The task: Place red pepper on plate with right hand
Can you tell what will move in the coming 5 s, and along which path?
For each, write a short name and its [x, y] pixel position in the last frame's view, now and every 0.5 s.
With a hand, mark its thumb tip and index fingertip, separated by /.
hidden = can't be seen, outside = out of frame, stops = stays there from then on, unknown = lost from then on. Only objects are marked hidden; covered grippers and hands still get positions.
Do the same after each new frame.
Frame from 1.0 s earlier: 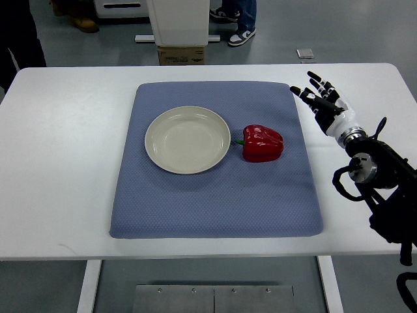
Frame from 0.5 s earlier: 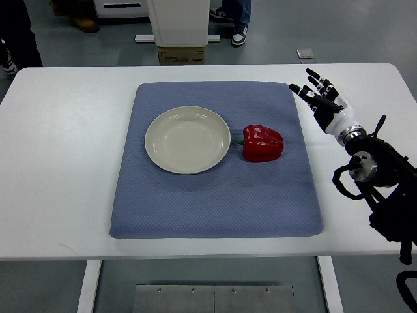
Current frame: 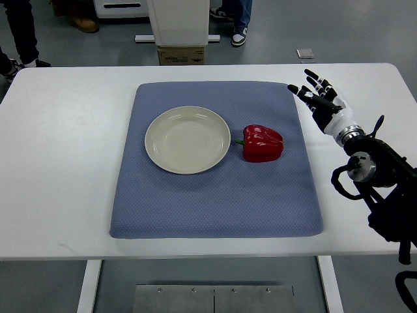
right robot hand: [288, 86]/[305, 70] [289, 85]/[306, 69] [294, 76]/[311, 63] [283, 99]/[289, 75] [272, 121]/[266, 88] [263, 141]/[247, 100] [263, 147]/[246, 108] [262, 154]/[244, 117] [261, 159]/[242, 124] [256, 159]/[239, 127] [253, 151]/[239, 120]

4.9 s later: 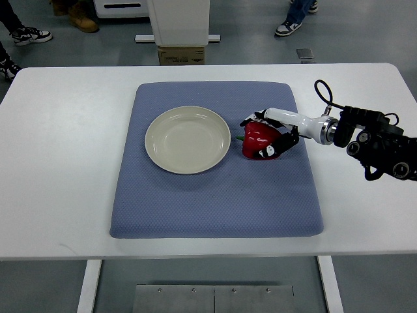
red bell pepper: [261, 141] [253, 115] [209, 120] [177, 127] [184, 135] [190, 136] [194, 143] stops
right robot hand: [255, 155]/[240, 125] [246, 131]/[232, 99] [201, 136]/[186, 103] [168, 143]/[153, 110] [175, 151]/[162, 119] [181, 151]/[169, 117] [192, 150]/[179, 110] [215, 122]/[211, 82] [239, 102]/[244, 66] [265, 93]/[276, 66] [285, 87]/[302, 67]

